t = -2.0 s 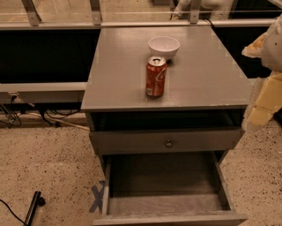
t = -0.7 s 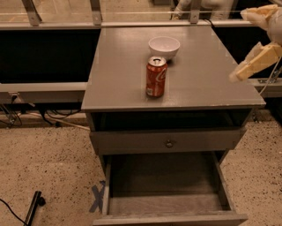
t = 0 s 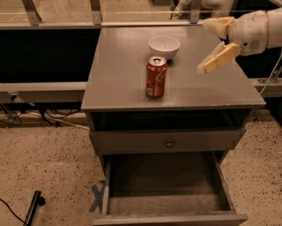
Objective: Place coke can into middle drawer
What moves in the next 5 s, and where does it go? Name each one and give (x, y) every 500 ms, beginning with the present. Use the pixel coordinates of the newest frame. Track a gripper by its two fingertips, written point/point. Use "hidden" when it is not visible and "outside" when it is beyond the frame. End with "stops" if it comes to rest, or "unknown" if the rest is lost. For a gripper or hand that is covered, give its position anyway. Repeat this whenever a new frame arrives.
red coke can: (156, 77) (156, 77) (156, 77) (156, 77) (156, 77) (156, 77) (156, 77) (156, 77) (162, 77) (175, 81) (195, 93)
robot gripper: (204, 23)/(199, 71) (191, 31)/(185, 71) (183, 37)/(176, 74) (176, 41)/(171, 78) (169, 45)/(166, 83) (163, 47)/(162, 85) (157, 49)/(157, 87) (152, 56)/(151, 79) (156, 58)/(155, 76) (168, 62)/(167, 79) (189, 73)/(187, 93)

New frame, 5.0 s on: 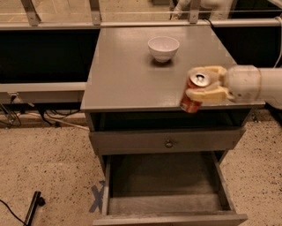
red coke can: (195, 93) (203, 99) (210, 117) (217, 140) (223, 164) (220, 165) (216, 171) (204, 178) (195, 182) (189, 186) (187, 189)
robot gripper: (189, 73)/(187, 93) (197, 80)/(196, 100) (205, 98)/(203, 119) (212, 120)/(211, 143) (217, 145)/(216, 169) (216, 147)/(214, 170) (213, 154)/(210, 175) (201, 163)/(198, 181) (190, 168)/(189, 186) (184, 173)/(183, 189) (182, 176)/(182, 192)

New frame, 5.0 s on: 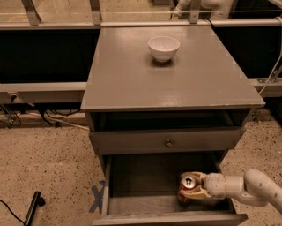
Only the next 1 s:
robot gripper: (182, 176)/(182, 192) (181, 177)/(180, 195) (180, 179)/(179, 198)

